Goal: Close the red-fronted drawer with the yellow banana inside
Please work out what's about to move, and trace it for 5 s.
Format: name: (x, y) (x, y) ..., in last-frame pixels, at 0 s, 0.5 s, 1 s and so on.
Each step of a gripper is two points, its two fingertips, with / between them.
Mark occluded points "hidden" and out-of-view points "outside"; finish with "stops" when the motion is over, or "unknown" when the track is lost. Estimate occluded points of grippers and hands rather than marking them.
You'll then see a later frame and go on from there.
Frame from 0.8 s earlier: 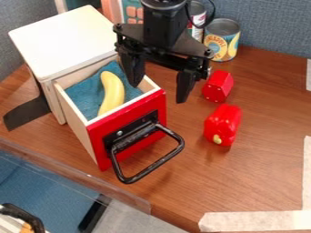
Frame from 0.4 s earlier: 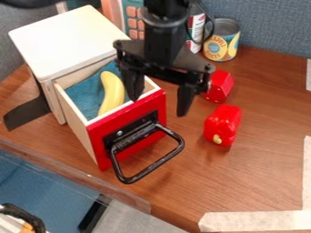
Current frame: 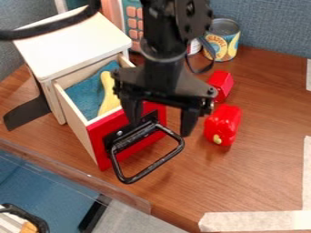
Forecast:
red-fronted wooden drawer: (116, 116) (116, 116) (116, 116) (112, 112) (106, 107) (101, 101) (94, 94) (87, 85) (84, 80) stops
black robot gripper: (134, 125)/(185, 136) (143, 158)/(190, 155) (152, 191)/(195, 173) (150, 199)/(190, 175) (140, 189)/(178, 165) (130, 179)/(166, 155) (118, 166)/(151, 141) (102, 149)/(131, 122) (88, 141)/(116, 114) (106, 147)/(138, 121) (130, 149)/(174, 131)

